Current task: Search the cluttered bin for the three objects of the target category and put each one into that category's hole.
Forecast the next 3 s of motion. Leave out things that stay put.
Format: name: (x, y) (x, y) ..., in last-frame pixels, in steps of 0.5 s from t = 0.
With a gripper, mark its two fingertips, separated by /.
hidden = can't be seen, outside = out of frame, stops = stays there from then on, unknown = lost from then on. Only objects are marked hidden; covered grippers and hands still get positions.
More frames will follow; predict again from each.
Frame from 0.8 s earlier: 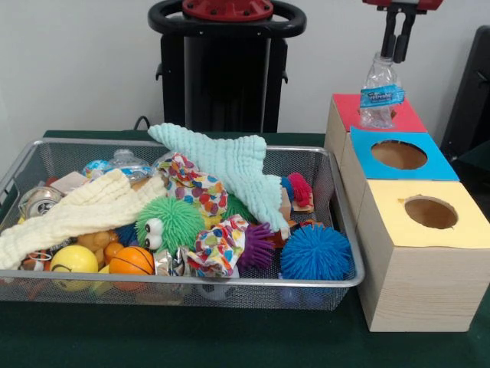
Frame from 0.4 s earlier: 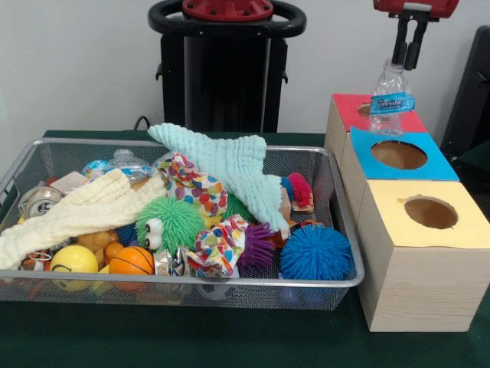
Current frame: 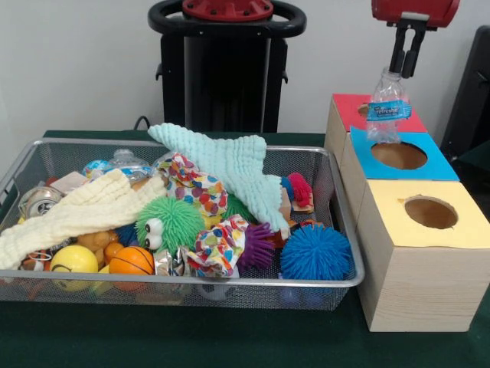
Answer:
clear plastic water bottle: (387, 109) (384, 117) (383, 120) (392, 119) (396, 120) (397, 128) (398, 133)
gripper: (395, 75)/(395, 75) (391, 85)/(391, 85) (392, 87)/(392, 87) (403, 85)/(403, 85) (406, 86)/(406, 86) (404, 96)/(404, 96) (410, 101)/(410, 101)

